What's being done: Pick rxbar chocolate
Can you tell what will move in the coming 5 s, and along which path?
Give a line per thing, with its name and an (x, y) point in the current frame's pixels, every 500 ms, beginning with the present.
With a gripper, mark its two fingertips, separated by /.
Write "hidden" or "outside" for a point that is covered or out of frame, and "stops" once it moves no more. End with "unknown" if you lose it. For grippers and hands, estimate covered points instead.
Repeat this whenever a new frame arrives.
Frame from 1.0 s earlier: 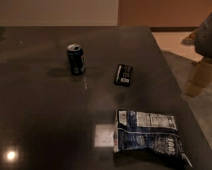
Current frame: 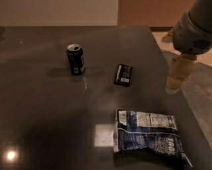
robot gripper: (162, 41)/(170, 93) (148, 39)/(162, 85) (134, 38)/(153, 77) (127, 43)/(152, 78) (121, 48)/(152, 78) (115, 54)/(151, 79) (111, 58)/(149, 80) (108, 63)/(147, 82) (106, 67)/(146, 84) (106, 70)/(145, 83) (109, 73)/(141, 83)

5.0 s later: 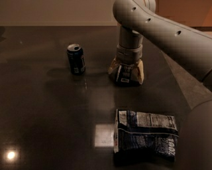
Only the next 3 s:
black rxbar chocolate bar: (124, 75) (124, 75) (126, 73) (126, 65) (127, 56) (126, 49) (124, 45)
robot gripper: (109, 73)/(141, 83) (115, 74)/(135, 81) (118, 73)/(133, 78) (119, 63)/(134, 70) (120, 52)/(135, 62) (119, 44)/(135, 54) (117, 40)/(133, 50)

